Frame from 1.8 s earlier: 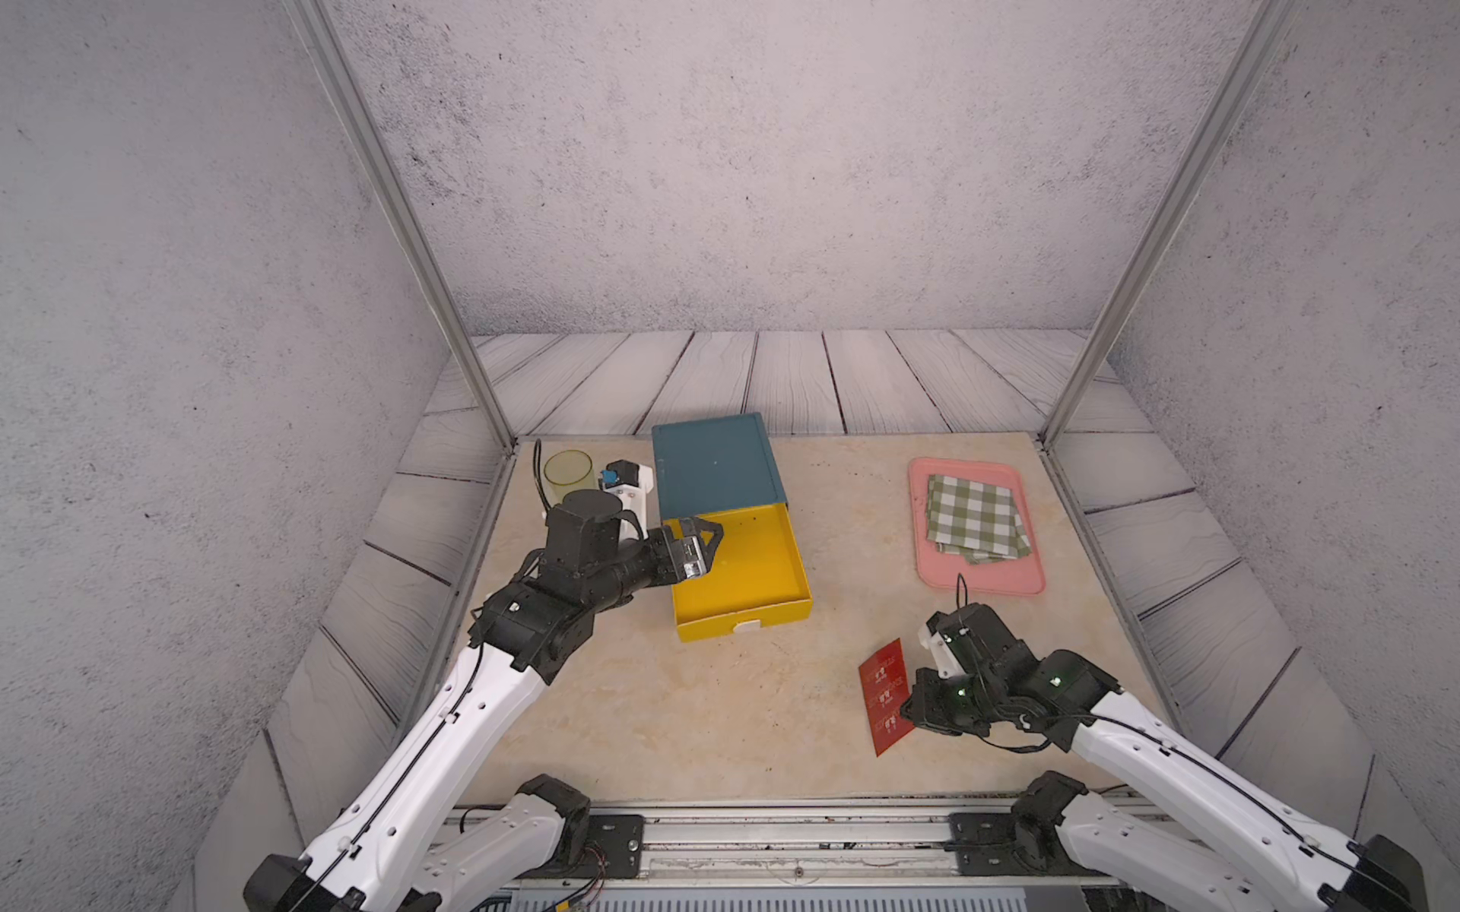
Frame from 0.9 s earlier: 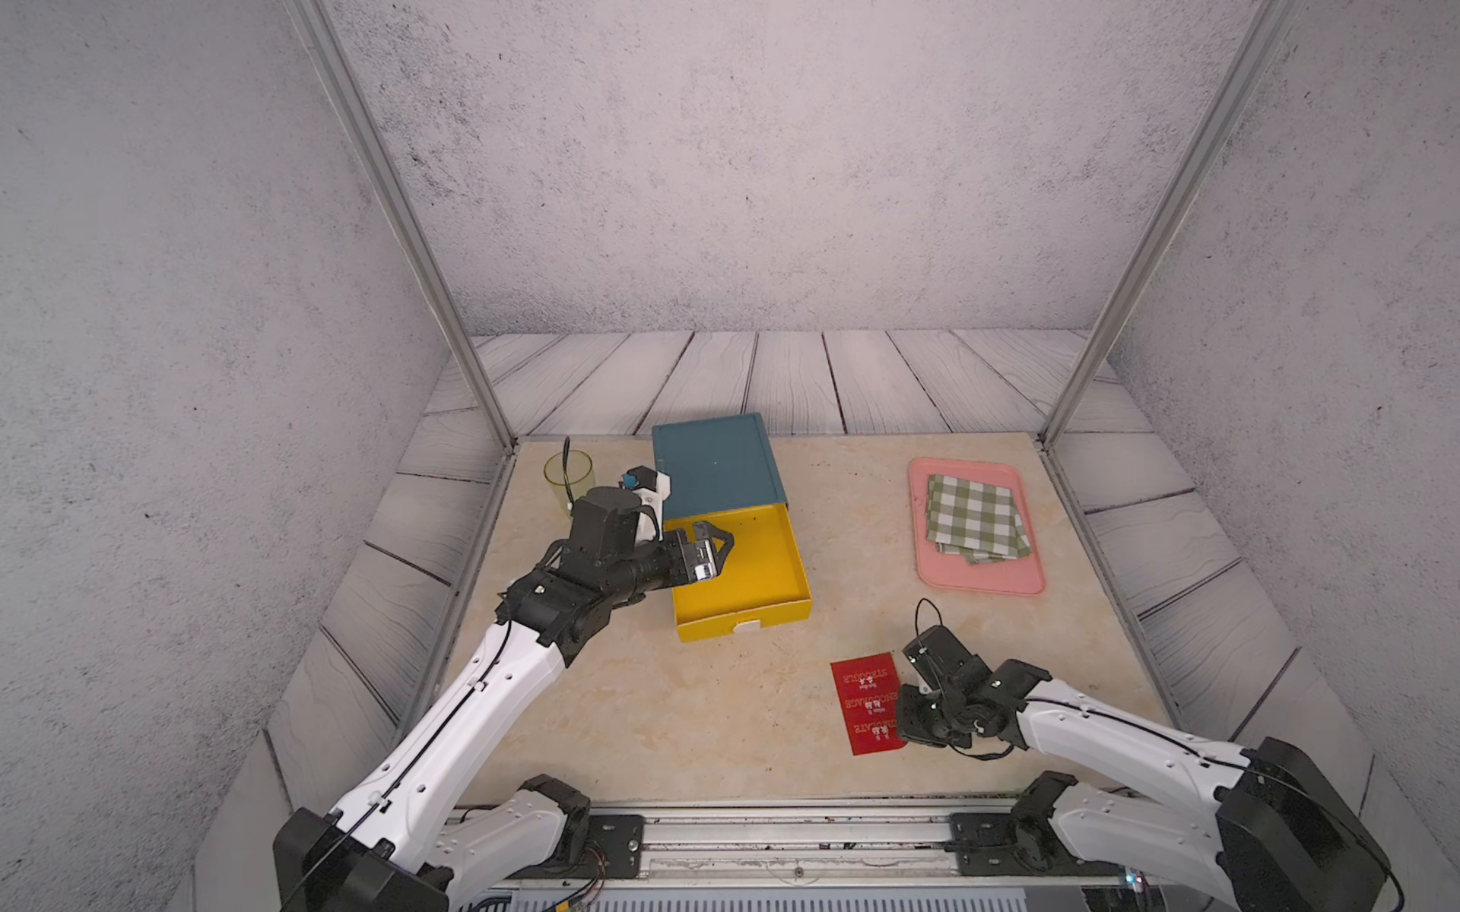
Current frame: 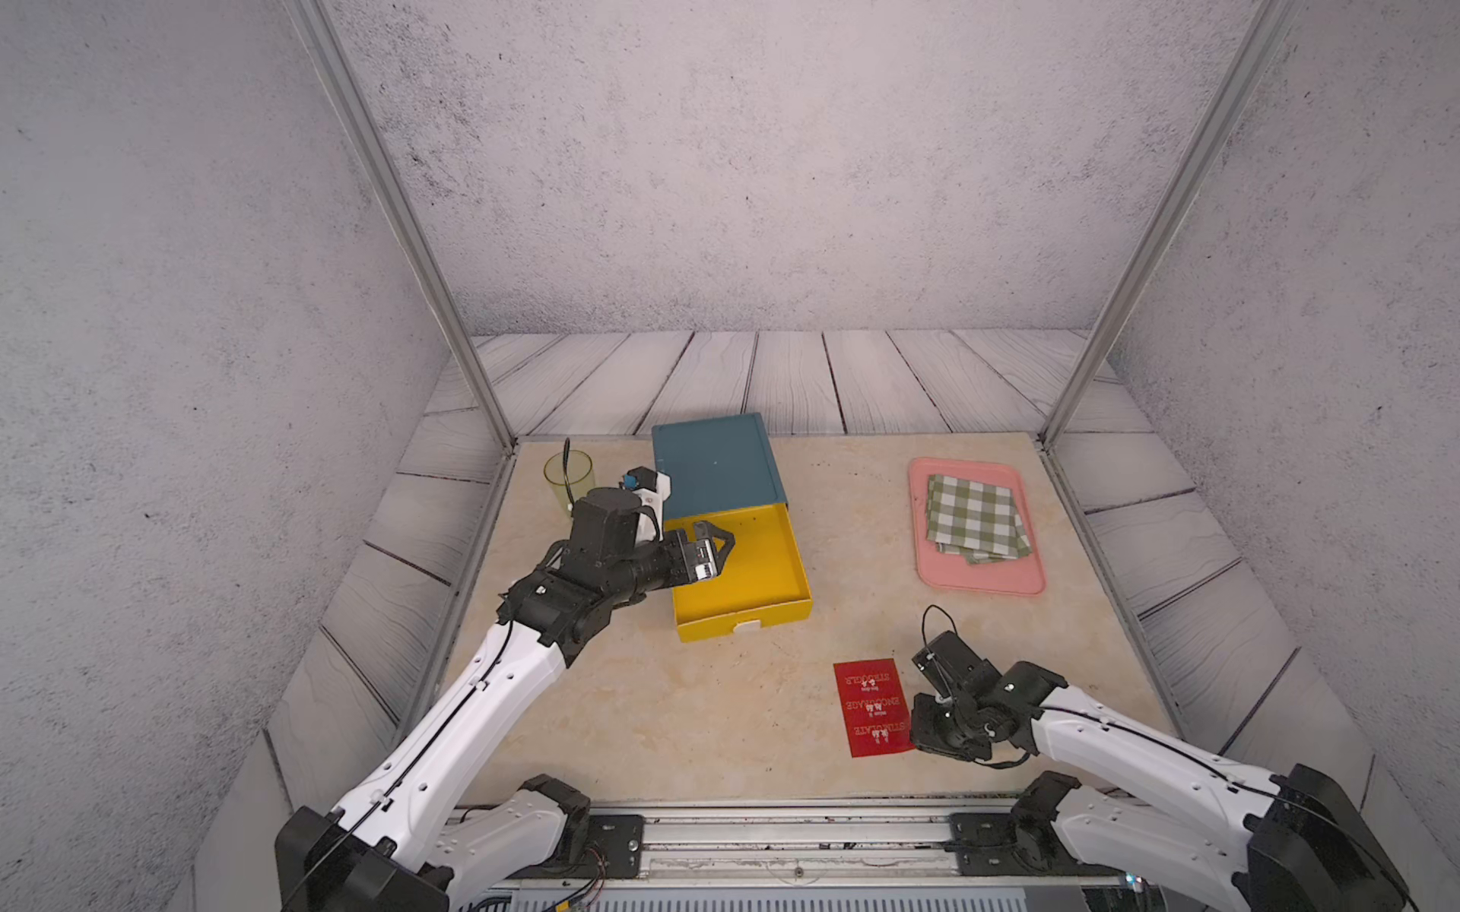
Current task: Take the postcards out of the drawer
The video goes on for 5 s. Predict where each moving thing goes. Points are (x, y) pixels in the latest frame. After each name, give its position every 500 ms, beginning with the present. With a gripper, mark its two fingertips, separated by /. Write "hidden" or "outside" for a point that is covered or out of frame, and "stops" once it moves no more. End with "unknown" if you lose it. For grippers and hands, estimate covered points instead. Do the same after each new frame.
robot's left gripper: (681, 549)/(730, 538) (681, 551)/(730, 540) (682, 554)/(730, 542) (682, 555)/(730, 543) (683, 558)/(731, 546) (684, 561)/(731, 549) (683, 562)/(730, 551) (680, 561)/(728, 550) (669, 534)/(719, 525) (684, 452)/(733, 445) (709, 458)/(752, 449)
robot's right gripper: (914, 736)/(932, 741) (903, 715)/(913, 717) (903, 741)/(912, 742) (900, 739)/(912, 742) (892, 737)/(911, 741) (884, 740)/(913, 742) (880, 738)/(911, 739) (884, 720)/(917, 722) (879, 687)/(911, 689) (834, 645)/(864, 639) (777, 636)/(807, 623)

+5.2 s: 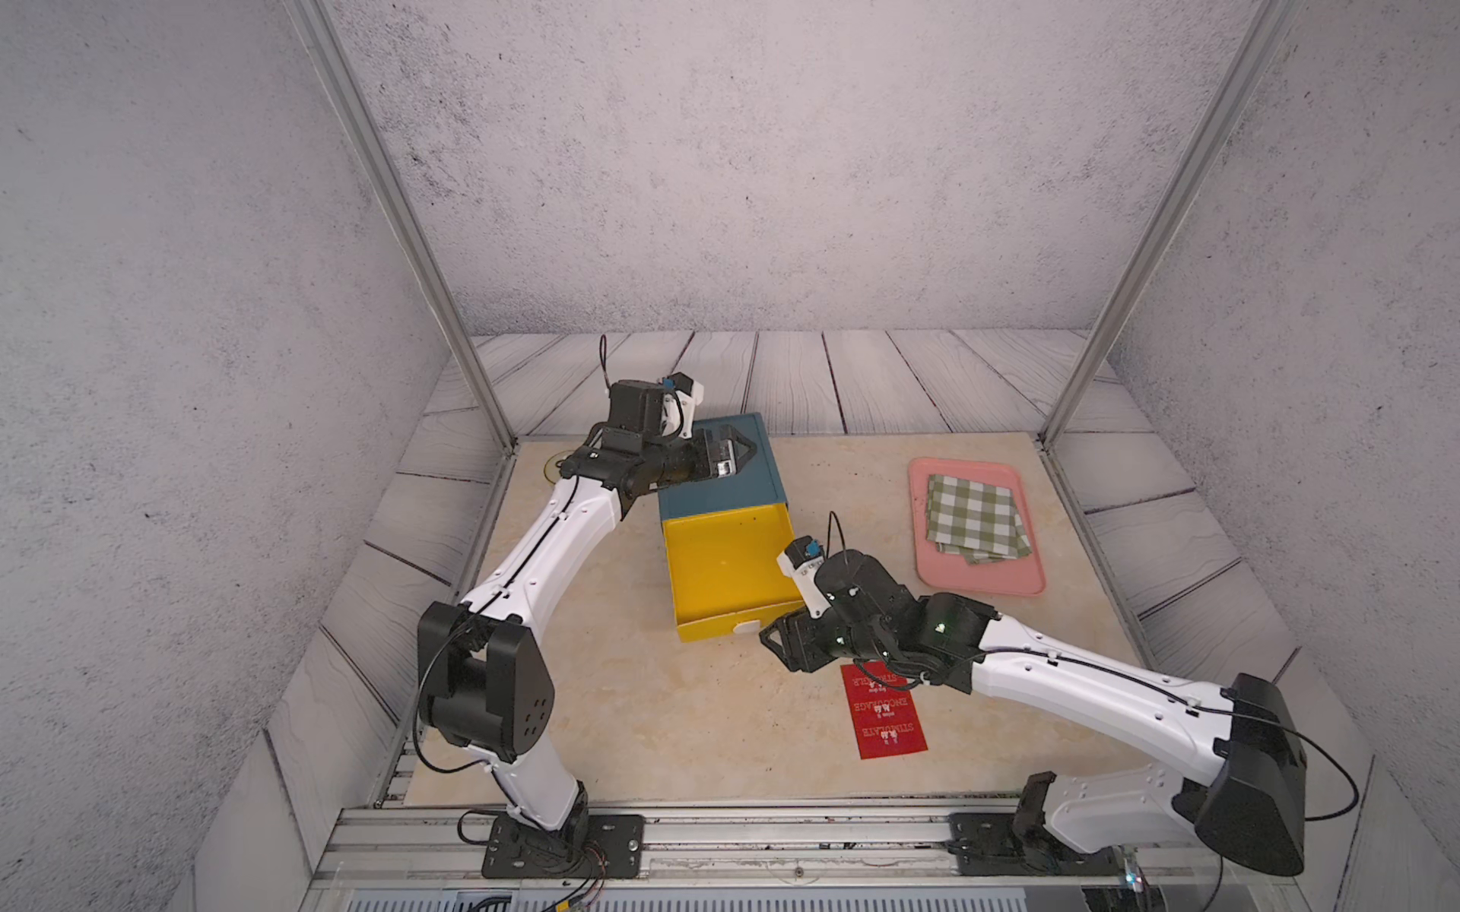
yellow drawer with white tab: (737, 570) (737, 570) (732, 561) (730, 542) (727, 521) (723, 506) (720, 496) (718, 488) stops
robot's right gripper: (762, 637)/(793, 622) (742, 637)/(773, 621) (726, 626)/(759, 609) (724, 604)/(757, 587) (715, 580)/(750, 562) (712, 573)/(746, 556) (706, 558)/(741, 541) (706, 545)/(742, 530) (707, 550)/(743, 535) (746, 573)/(782, 567) (741, 579)/(756, 593)

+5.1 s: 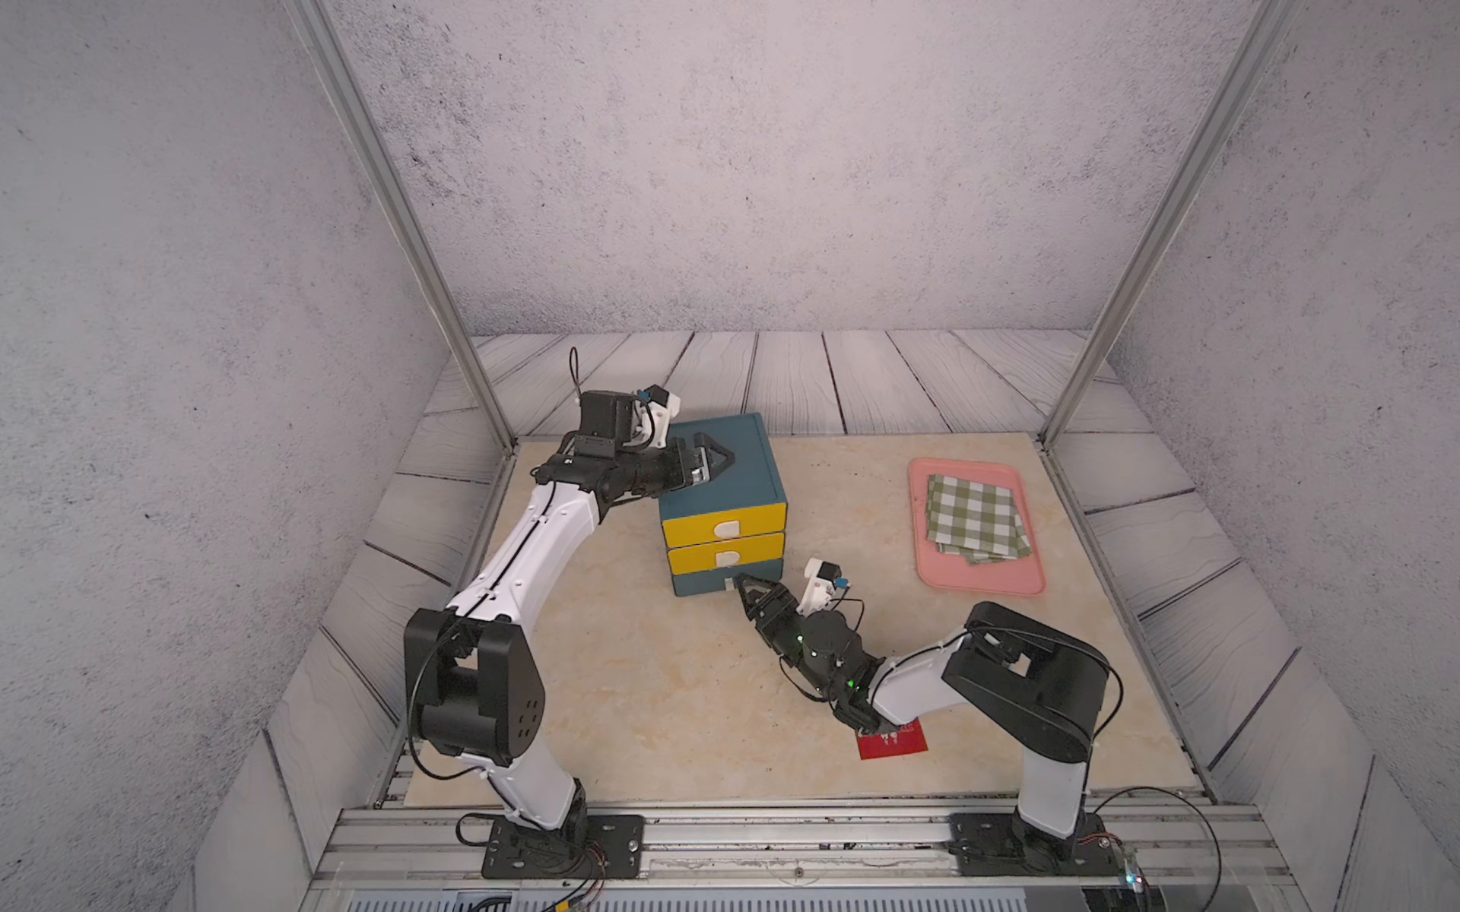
red postcard with large white characters: hidden hidden hidden hidden hidden hidden hidden hidden (708, 533) (711, 554) (714, 572)
yellow drawer with white tab: (719, 511) (719, 511) (719, 511) (719, 511) (719, 511) (719, 512) (719, 513) (719, 515) (723, 530) (726, 553) (728, 573)
robot's right gripper: (739, 575)/(750, 592) (736, 563)/(737, 585) (733, 557)/(731, 580) (731, 547)/(727, 569) (728, 548)/(725, 569) (725, 549)/(723, 567) (726, 549)/(724, 563) (727, 554)/(726, 567) (730, 574)/(729, 587) (732, 603)/(732, 616) (733, 637)/(733, 650)

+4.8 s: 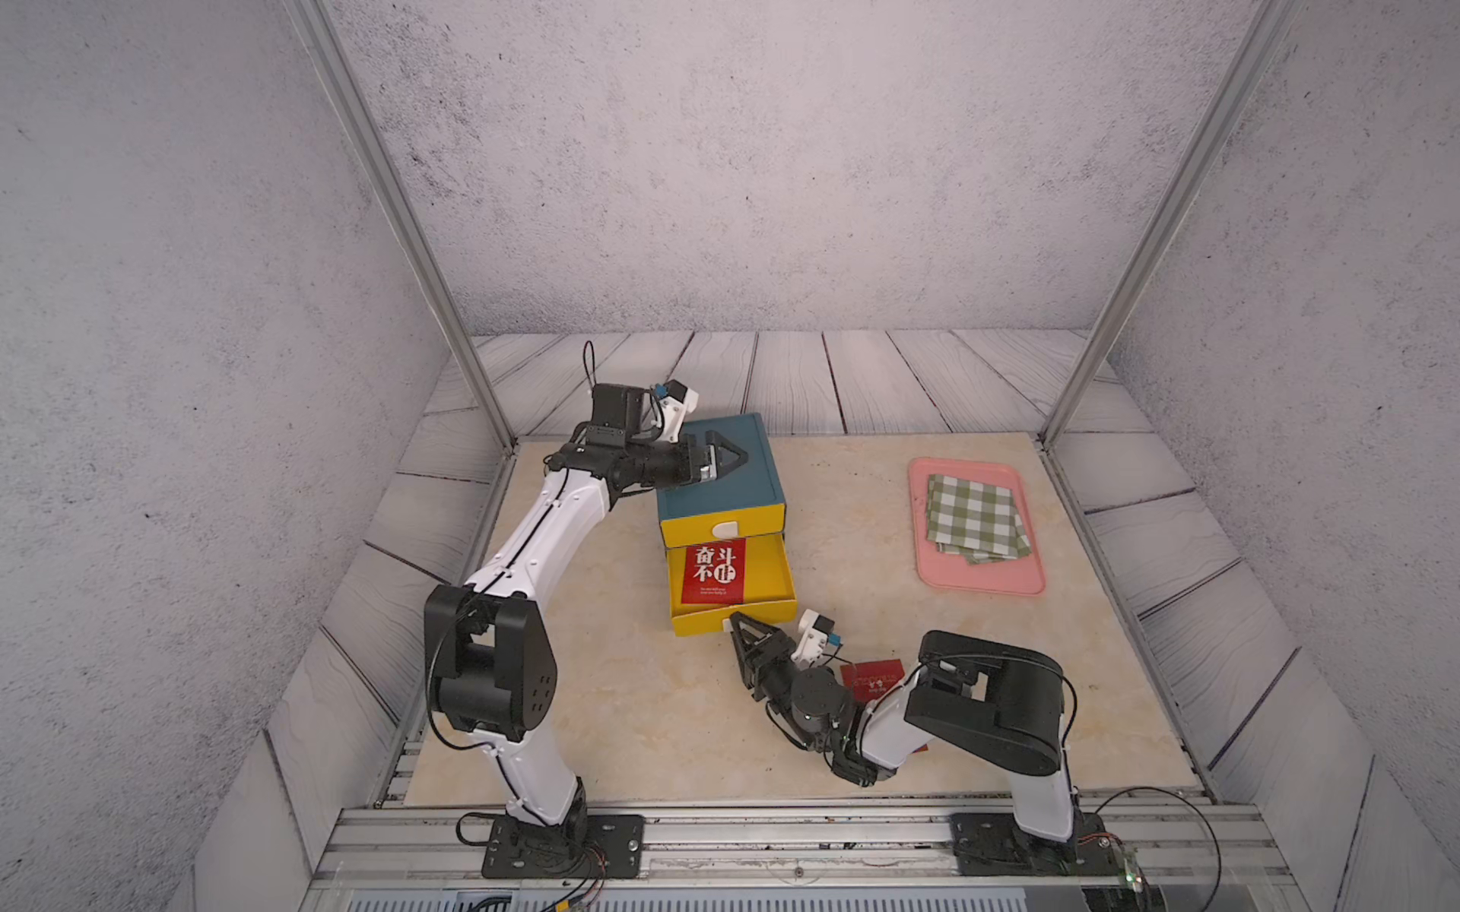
yellow drawer with white tab: (728, 568) (729, 580) (731, 592) stops
robot's left gripper: (710, 466)/(745, 457) (710, 466)/(745, 456) (710, 465)/(745, 456) (711, 465)/(745, 456) (710, 465)/(745, 456) (710, 465)/(745, 456) (710, 465)/(745, 456) (710, 465)/(745, 456) (705, 464)/(741, 454) (667, 444)/(712, 436) (631, 585)/(675, 572)
robot's right gripper: (732, 619)/(732, 632) (737, 655)/(738, 667) (737, 658)/(739, 672) (738, 656)/(740, 671) (738, 654)/(740, 671) (742, 651)/(745, 667) (736, 644)/(737, 660) (734, 649)/(739, 667) (744, 641)/(756, 659) (781, 594)/(808, 606) (744, 580)/(776, 582)

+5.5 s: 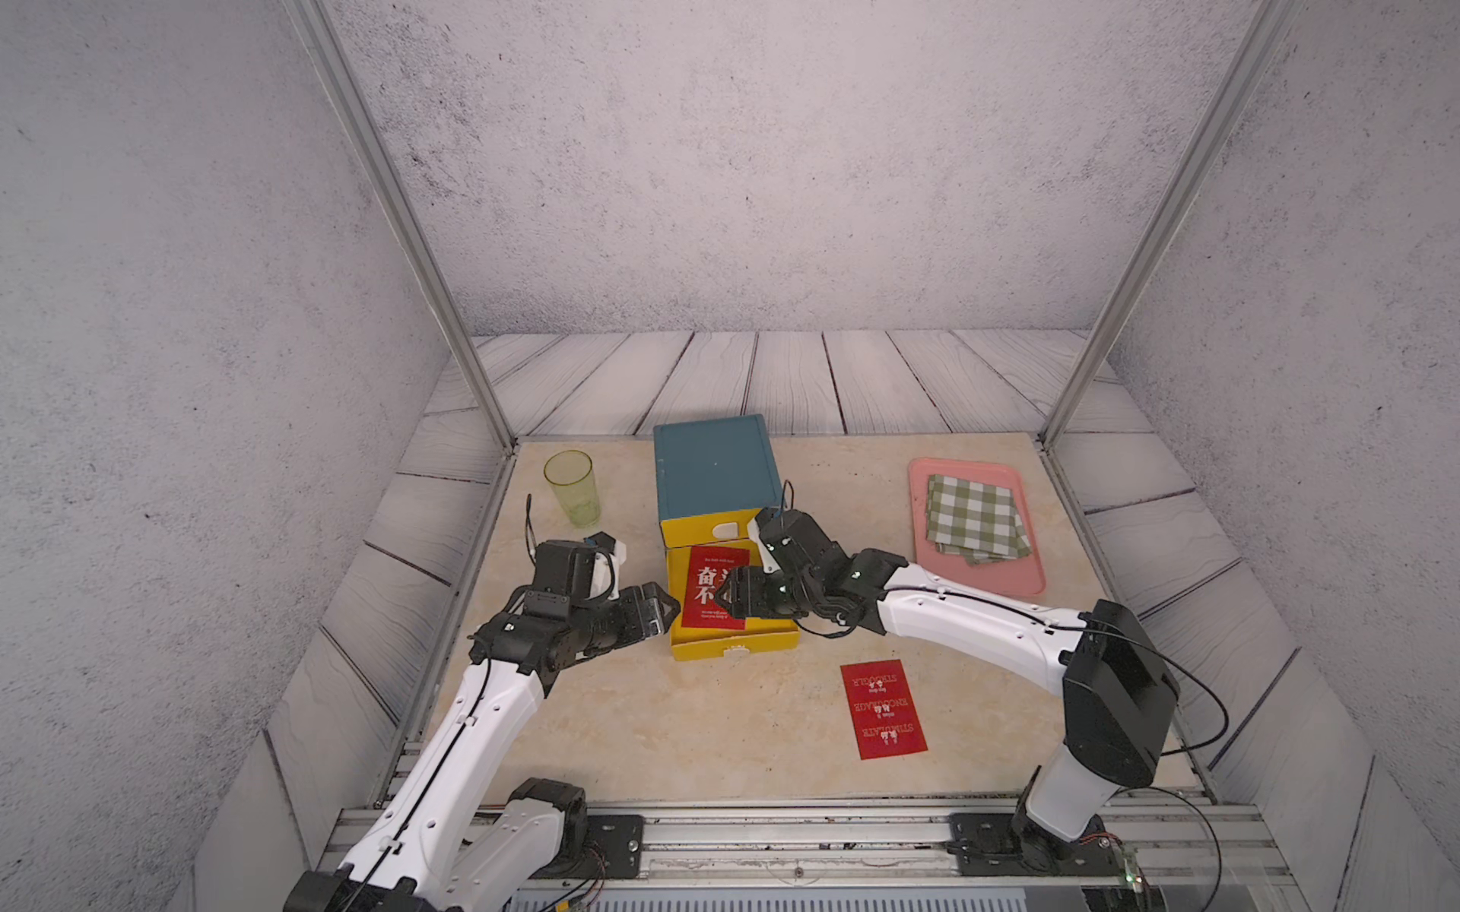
robot's left gripper: (639, 620)/(677, 607) (646, 622)/(680, 609) (651, 621)/(684, 609) (658, 621)/(685, 612) (661, 622)/(685, 615) stops

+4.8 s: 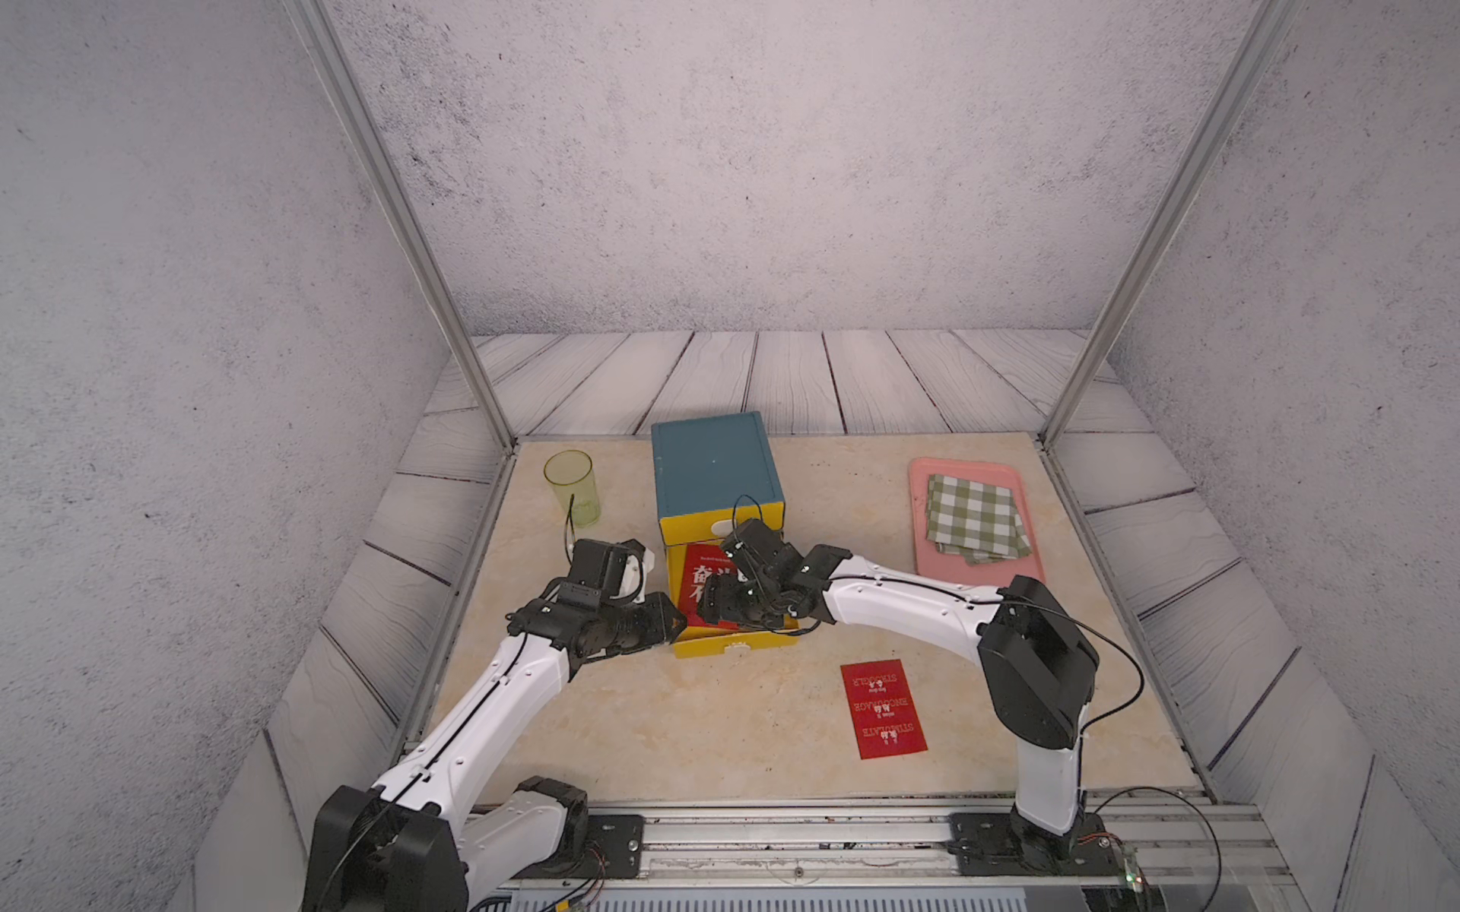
robot's right gripper: (697, 612)/(739, 618) (695, 614)/(735, 621) (693, 611)/(731, 618) (687, 607)/(724, 615) (683, 605)/(718, 612) (700, 604)/(731, 611) (705, 603)/(729, 609) (710, 599)/(723, 603) (715, 597)/(719, 599) (720, 587)/(720, 587) (731, 584)/(732, 584)

